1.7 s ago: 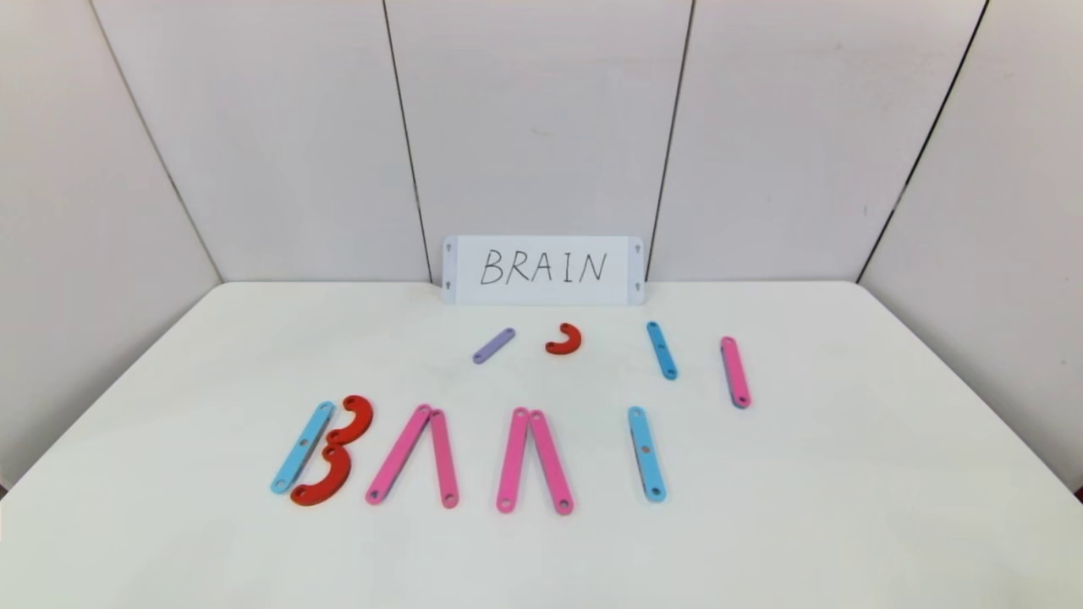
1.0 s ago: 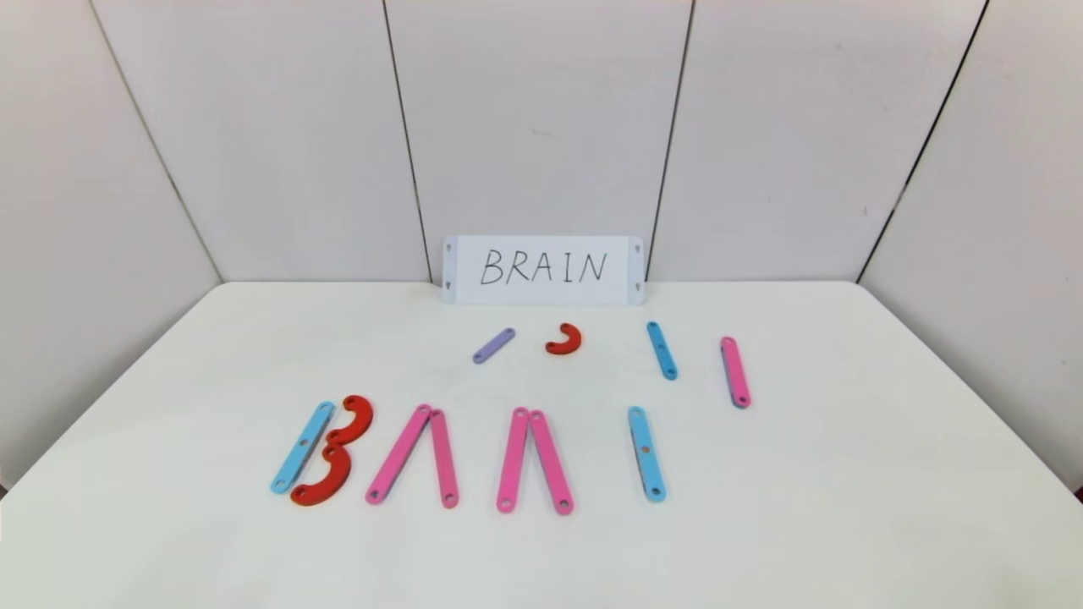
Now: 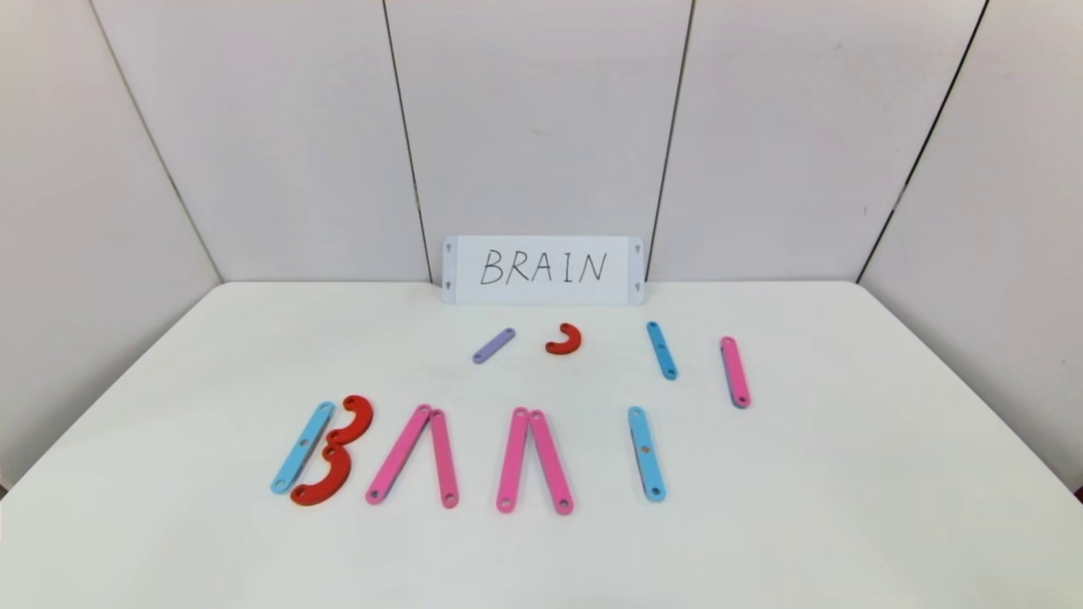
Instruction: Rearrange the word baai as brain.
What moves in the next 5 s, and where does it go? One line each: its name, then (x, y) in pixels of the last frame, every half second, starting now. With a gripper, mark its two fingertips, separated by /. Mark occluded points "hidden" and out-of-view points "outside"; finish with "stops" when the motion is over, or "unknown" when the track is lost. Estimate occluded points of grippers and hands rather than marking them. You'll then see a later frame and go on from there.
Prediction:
robot's left gripper: outside outside outside/(105, 328) (182, 325)/(272, 335) (289, 385)/(362, 411) (344, 428)/(407, 467) (365, 434)/(422, 479) (368, 431)/(424, 474) (366, 434)/(422, 476) (375, 437)/(420, 470) (395, 446)/(404, 452)
robot's right gripper: outside outside (992, 292)/outside (821, 318)/(900, 301) (736, 356)/(803, 336) (728, 367)/(794, 348) stops

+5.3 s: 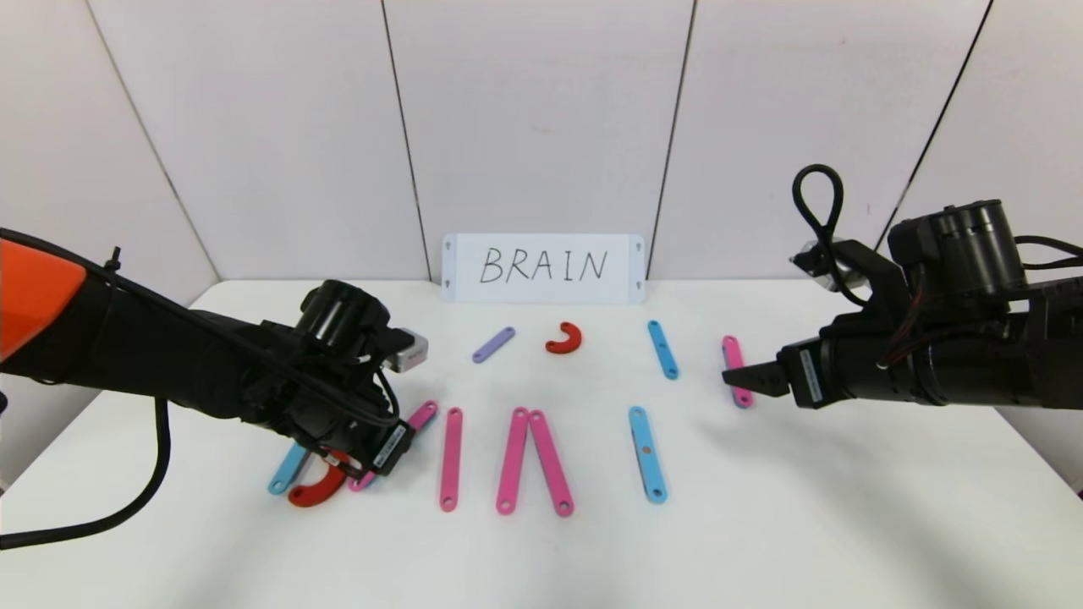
wide pink strip: (393, 447) (394, 361) (393, 338) (388, 346) (390, 349) (392, 350) hidden hidden hidden hidden hidden
robot's left gripper: (396, 441)/(404, 447) (397, 362)/(407, 365) (392, 323)/(401, 324) (387, 340)/(397, 340) (378, 341)/(408, 341) (361, 336)/(424, 337) (365, 373)/(437, 383) (376, 428)/(455, 447) (396, 435)/(474, 446) (417, 440)/(460, 445) (435, 444)/(446, 446)

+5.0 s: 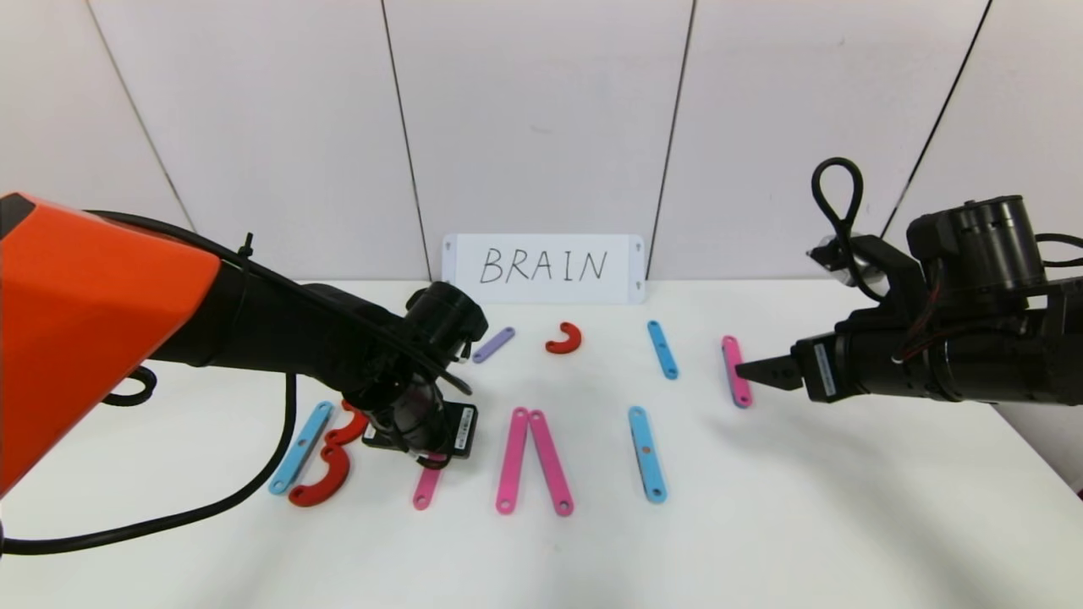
narrow pink strip: (435, 458) (432, 452) (438, 404) (482, 338) (537, 331) (586, 333) (604, 351) (610, 365) stops
robot's left gripper: (435, 444)/(446, 446) (433, 440)/(443, 441) (437, 391)/(448, 392) (478, 313)/(488, 314) (539, 321)/(548, 323) (588, 323)/(596, 325) (607, 345)/(615, 347) (606, 348)/(615, 352) (590, 341)/(634, 356) (564, 316)/(621, 332) (494, 287)/(555, 297)
robot's right gripper: (740, 369)/(807, 352) (742, 364)/(808, 347) (765, 344)/(831, 331) (789, 331)/(857, 324) (793, 330)/(860, 323) (797, 329)/(865, 322) (799, 329)/(867, 323) (798, 332)/(866, 325) (798, 332)/(866, 325) (797, 331)/(865, 324) (789, 338)/(856, 330)

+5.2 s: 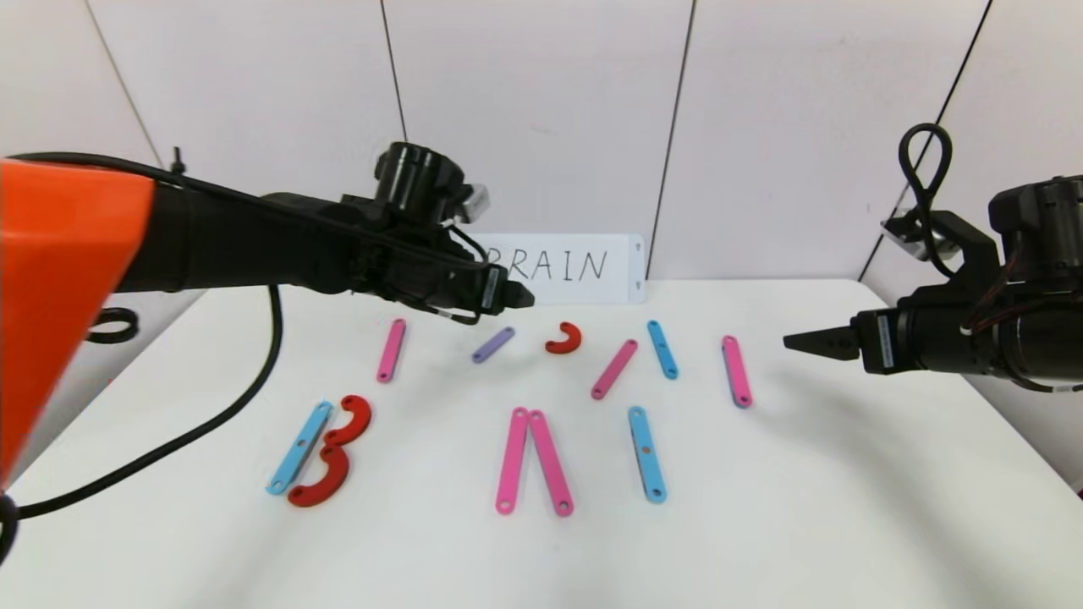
wide pink strip: (393, 350) (393, 350) (393, 350) (393, 350) (390, 350) (385, 351) (379, 352) (380, 348) (381, 380) (384, 413) (389, 440)
robot's left gripper: (460, 289)/(523, 300) (360, 297)/(428, 302) (341, 296)/(408, 298) (348, 319)/(410, 321) (353, 341)/(413, 342) (368, 346)/(403, 346) (381, 348)/(390, 348) (377, 340)/(387, 340) (380, 374)/(392, 373) (384, 421)/(396, 420) (391, 435)/(403, 435)
robot's right gripper: (787, 342)/(853, 333) (778, 351)/(843, 341) (776, 354)/(841, 343) (776, 355)/(841, 345) stops

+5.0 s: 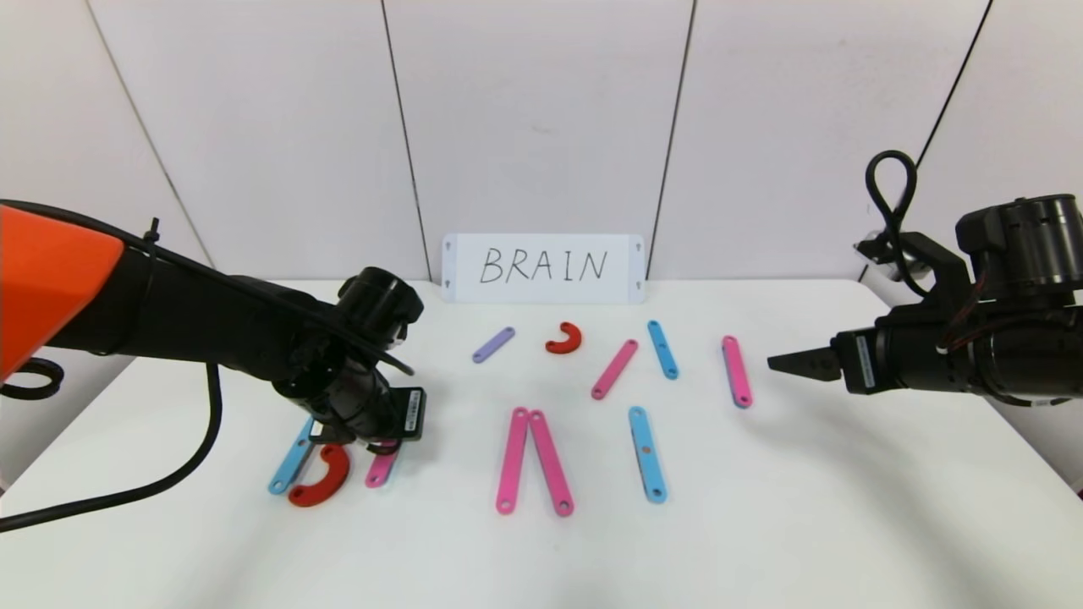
robot's left gripper: (391, 435)/(403, 435) (398, 437)/(410, 437) (397, 441)/(416, 441) (374, 442)/(441, 441) (373, 441)/(449, 439) (389, 435)/(462, 430) (393, 434)/(467, 428) (392, 428)/(466, 423) (408, 349)/(479, 353) (461, 311)/(526, 318) (500, 307)/(559, 317)

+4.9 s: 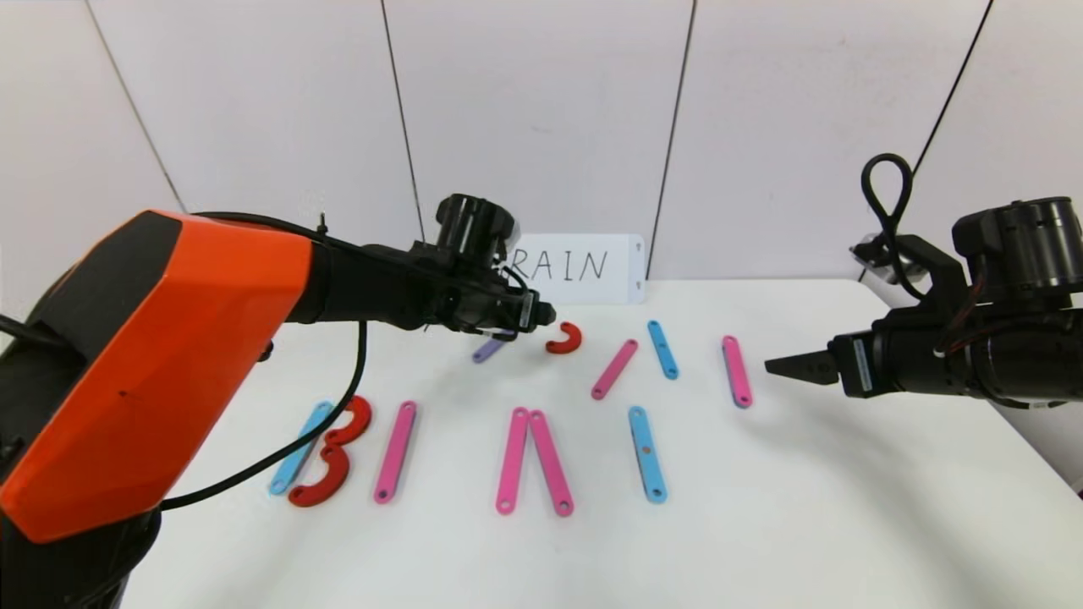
small red curved piece: (565, 338) (565, 338) (565, 338) (565, 338) (565, 338) (565, 338) (567, 340) (567, 340) (566, 337) (558, 315) hidden
robot's left gripper: (491, 305)/(551, 315) (518, 313)/(574, 326) (531, 327)/(586, 342) (541, 329)/(596, 345) (548, 329)/(602, 347) (552, 330)/(605, 349) (556, 334)/(596, 352) (570, 341)/(578, 345) (569, 338)/(577, 341) (562, 313)/(570, 316) (529, 317)/(538, 320)

